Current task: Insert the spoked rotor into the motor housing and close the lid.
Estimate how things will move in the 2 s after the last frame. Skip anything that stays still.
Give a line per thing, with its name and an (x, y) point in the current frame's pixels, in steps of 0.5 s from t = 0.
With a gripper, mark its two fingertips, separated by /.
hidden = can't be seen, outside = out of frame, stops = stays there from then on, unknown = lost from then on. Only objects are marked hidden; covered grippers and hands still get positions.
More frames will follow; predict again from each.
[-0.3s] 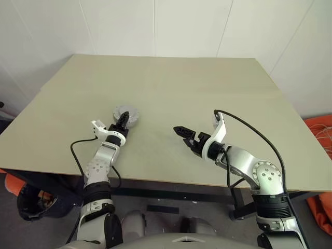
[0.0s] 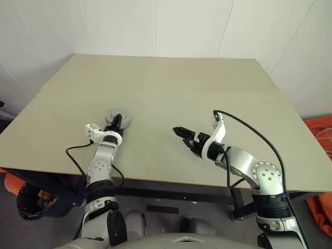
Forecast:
gray round motor housing: (118, 119) (115, 121) stops
left gripper: (120, 114)/(118, 123) (117, 111)/(116, 123) (113, 120)/(109, 130) (121, 116)/(134, 118) (126, 117)/(145, 122)
right gripper: (173, 129)/(183, 140) (172, 129)/(182, 140) (172, 130)/(182, 140) (185, 134)/(200, 136) (202, 137)/(220, 147)

